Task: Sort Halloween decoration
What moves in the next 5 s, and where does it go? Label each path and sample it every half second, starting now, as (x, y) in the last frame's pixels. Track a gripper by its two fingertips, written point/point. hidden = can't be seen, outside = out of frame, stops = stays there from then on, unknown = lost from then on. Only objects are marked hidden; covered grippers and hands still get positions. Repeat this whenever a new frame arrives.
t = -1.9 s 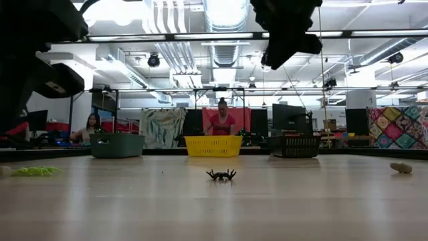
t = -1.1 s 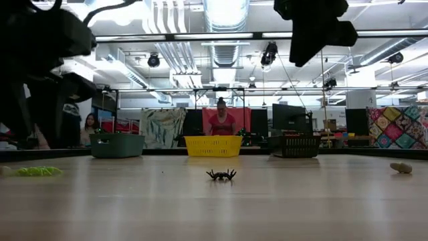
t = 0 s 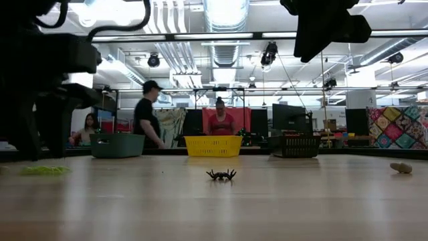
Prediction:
green toy spider: (53, 171) (53, 171) (58, 171) (75, 172) (75, 172) (75, 172) (75, 172) (75, 172) (75, 172) (75, 172) (78, 172)
robot's left gripper: (58, 158)/(38, 161) (54, 170)/(36, 175) (57, 169)/(54, 170) (77, 148)/(77, 148) (93, 103)/(93, 103) (79, 102)/(79, 102) (58, 146)/(58, 146) (66, 149)/(66, 149) (66, 150)/(66, 150) (59, 160)/(59, 160) (60, 178)/(60, 178)
robot's right gripper: (298, 57)/(303, 62) (290, 55)/(295, 59) (287, 54)/(292, 58) (276, 48)/(281, 53) (236, 31)/(239, 36) (206, 74)/(210, 79) (150, 77)/(155, 84) (107, 99)/(113, 106) (107, 115)/(113, 122) (108, 133)/(115, 140) (107, 143)/(120, 154)

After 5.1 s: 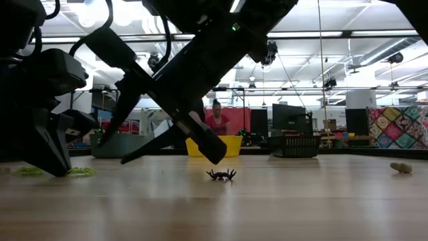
green toy spider: (80, 171) (81, 171) (80, 171) (80, 171) (81, 171) (82, 171) (94, 158) (119, 132) (169, 113) (208, 122) hidden
robot's left gripper: (59, 182)/(59, 182) (60, 183)/(60, 183) (59, 184)/(59, 184) (62, 181)/(62, 181) (64, 178)/(64, 178) (65, 167)/(65, 167) (45, 128)/(45, 128) (54, 69)/(54, 69) (76, 40)/(76, 40) (111, 38)/(111, 38) (124, 50)/(124, 50)
robot's right gripper: (105, 143)/(121, 157) (73, 154)/(97, 171) (95, 160)/(111, 158) (89, 180)/(101, 176) (95, 183)/(102, 182) (98, 183)/(99, 183) (104, 164)/(104, 164) (122, 126)/(122, 126) (165, 103)/(165, 103) (214, 127)/(214, 127) (214, 127)/(218, 130)

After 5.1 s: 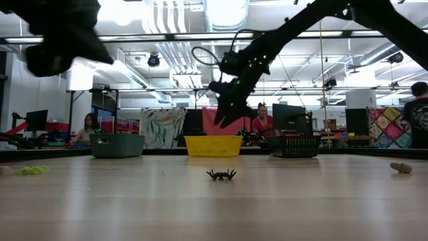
small beige toy skull: (2, 171) (2, 171) (2, 171) hidden hidden hidden hidden (0, 129) (9, 143) (32, 166) (49, 170)
robot's left gripper: (115, 60)/(115, 60) (5, 102)/(5, 102) outside/(8, 139) outside/(10, 171) (1, 175)/(7, 176) outside (6, 136)/(6, 136) (13, 129)/(13, 129) (30, 144)/(30, 144) (29, 156)/(35, 155) (51, 141)/(31, 142)
robot's right gripper: (215, 124)/(220, 128) (220, 79)/(225, 85) (219, 46)/(225, 54) (220, 38)/(227, 48) stops

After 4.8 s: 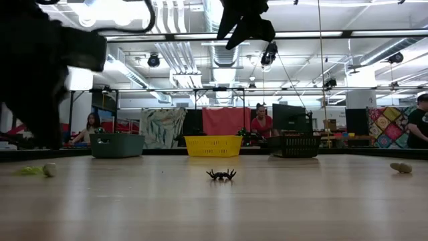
small beige toy skull: (49, 170) (49, 170) (49, 170) (49, 171) (51, 167) (53, 161) hidden hidden hidden hidden hidden
robot's left gripper: (51, 149)/(50, 147) (60, 129)/(38, 129) (60, 156)/(36, 159) (57, 166)/(44, 169) (54, 172)/(43, 175) (49, 173)/(48, 173) (120, 100)/(119, 100) (121, 117)/(121, 117) (113, 134)/(115, 134) (116, 126)/(124, 124) (142, 88)/(148, 83)
robot's right gripper: (220, 40)/(227, 48) (220, 38)/(227, 47) (220, 37)/(227, 46) (220, 37)/(227, 46) (220, 36)/(227, 45) (220, 36)/(227, 45) (226, 42)/(233, 50) (233, 53)/(238, 59) (234, 55)/(238, 61) (238, 57)/(242, 62) (241, 47)/(247, 56)

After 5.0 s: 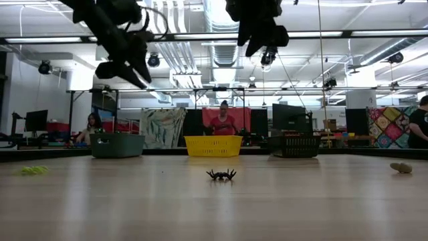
robot's left gripper: (142, 88)/(148, 83) (146, 71)/(151, 63) (121, 62)/(116, 50) (120, 52)/(112, 36) (114, 42)/(109, 25) (115, 44)/(111, 27) (118, 44)/(115, 27) (119, 48)/(116, 33) (126, 73)/(122, 65) (181, 118)/(181, 117) (201, 150)/(201, 150)
robot's right gripper: (241, 47)/(247, 56) (249, 22)/(257, 35) outside/(291, 19) (266, 78)/(262, 92) (241, 134)/(240, 139) (215, 182)/(215, 179) (212, 179)/(213, 179) (204, 127)/(204, 127) (249, 126)/(250, 126) (274, 128)/(274, 128) (253, 132)/(253, 132)

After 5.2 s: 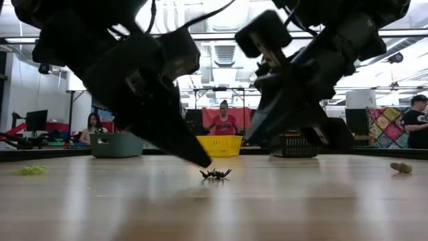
black toy spider: (215, 174) (213, 169) (210, 166) (211, 166) (213, 165) (229, 147) (255, 104) (287, 115) hidden hidden hidden
robot's left gripper: (208, 160)/(208, 160) (202, 172)/(202, 172) (198, 175)/(198, 175) (199, 175)/(199, 175) (194, 171)/(194, 171) (167, 128)/(167, 128) (156, 62)/(156, 62) (158, 57)/(158, 57) (158, 64)/(158, 64) (159, 60)/(159, 60) (139, 76)/(139, 76)
robot's right gripper: (246, 139)/(247, 140) (222, 155)/(234, 168) (207, 140)/(222, 158) (204, 159)/(218, 174) (211, 163)/(211, 164) (228, 150)/(228, 150) (254, 103)/(254, 103) (288, 108)/(288, 108) (292, 131)/(293, 131) (288, 132)/(290, 132) (281, 124)/(290, 127)

